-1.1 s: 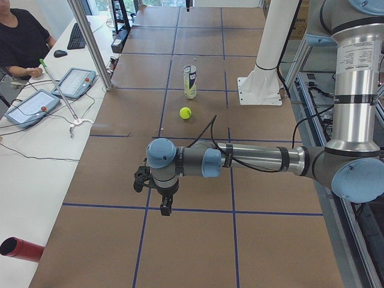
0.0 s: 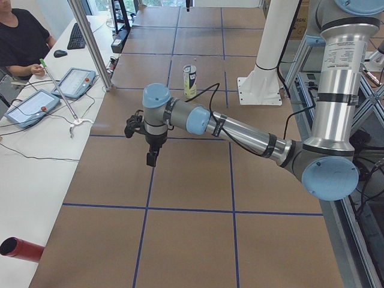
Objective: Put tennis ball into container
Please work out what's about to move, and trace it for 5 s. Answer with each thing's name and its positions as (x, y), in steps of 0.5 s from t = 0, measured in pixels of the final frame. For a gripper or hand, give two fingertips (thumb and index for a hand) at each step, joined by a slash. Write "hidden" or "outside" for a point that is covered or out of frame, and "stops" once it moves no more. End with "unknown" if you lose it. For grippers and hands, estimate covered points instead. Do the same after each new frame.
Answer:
yellow tennis ball: hidden hidden (185, 113) (185, 113) (185, 113) (184, 113) (184, 111) (184, 107) (183, 104) (184, 91) (185, 77)
left gripper: (151, 166)/(153, 162) (165, 133)/(166, 129) (176, 111)/(177, 108) (183, 113)/(183, 110) (183, 115)/(184, 111) (184, 117)/(184, 112) (184, 116)/(184, 111) (184, 113)/(184, 108) (184, 109)/(184, 104) (185, 96)/(185, 91) (187, 83)/(186, 78)
person's hand: (42, 66)/(44, 69) (42, 66)/(44, 69) (42, 66)/(45, 69) (42, 66)/(45, 69) (42, 66)/(45, 69) (42, 66)/(45, 69) (42, 66)/(45, 69) (42, 66)/(45, 69) (42, 66)/(45, 69) (47, 61)/(51, 64) (53, 56)/(58, 59)

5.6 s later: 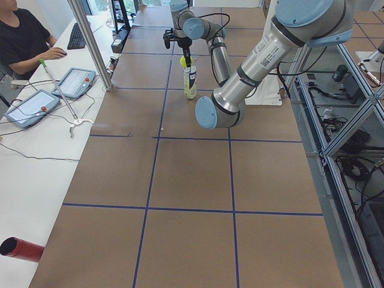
yellow tennis ball: (187, 61) (188, 65) (189, 69) stops
left gripper: (188, 67)/(187, 62) (189, 67)/(188, 63) (190, 68)/(190, 64) (184, 72)/(184, 69) (171, 80)/(172, 77) (162, 126)/(165, 123) (154, 181)/(159, 178) (154, 207)/(159, 203) (160, 212)/(164, 208) (165, 216)/(169, 212) (163, 214)/(167, 210)

